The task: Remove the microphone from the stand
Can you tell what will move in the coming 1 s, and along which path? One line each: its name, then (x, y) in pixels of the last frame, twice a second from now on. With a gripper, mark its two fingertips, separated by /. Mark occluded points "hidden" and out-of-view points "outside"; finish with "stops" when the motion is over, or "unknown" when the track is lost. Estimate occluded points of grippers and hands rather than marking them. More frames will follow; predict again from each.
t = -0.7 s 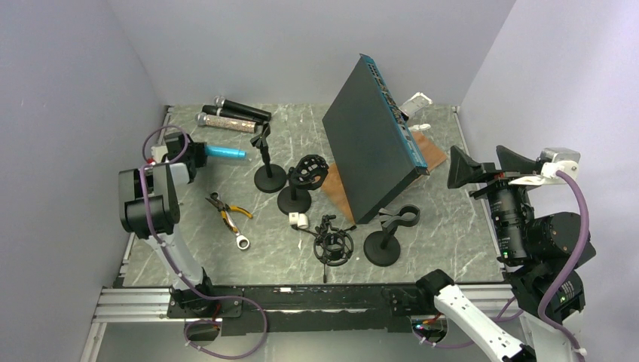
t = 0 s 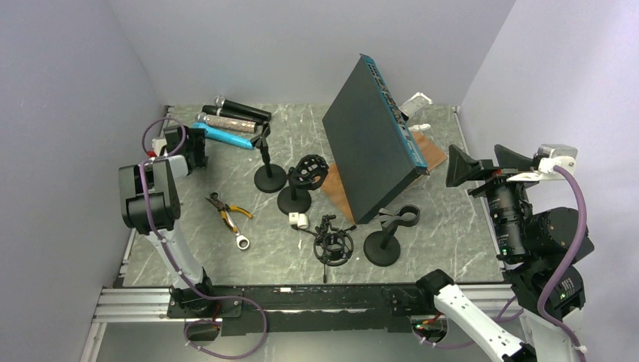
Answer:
robot's left gripper: (207, 155)/(206, 131) (214, 128)/(219, 106) (203, 55)/(224, 52)
robot's right gripper: (452, 141)/(494, 142) (441, 140)/(481, 141) (445, 135)/(486, 140)

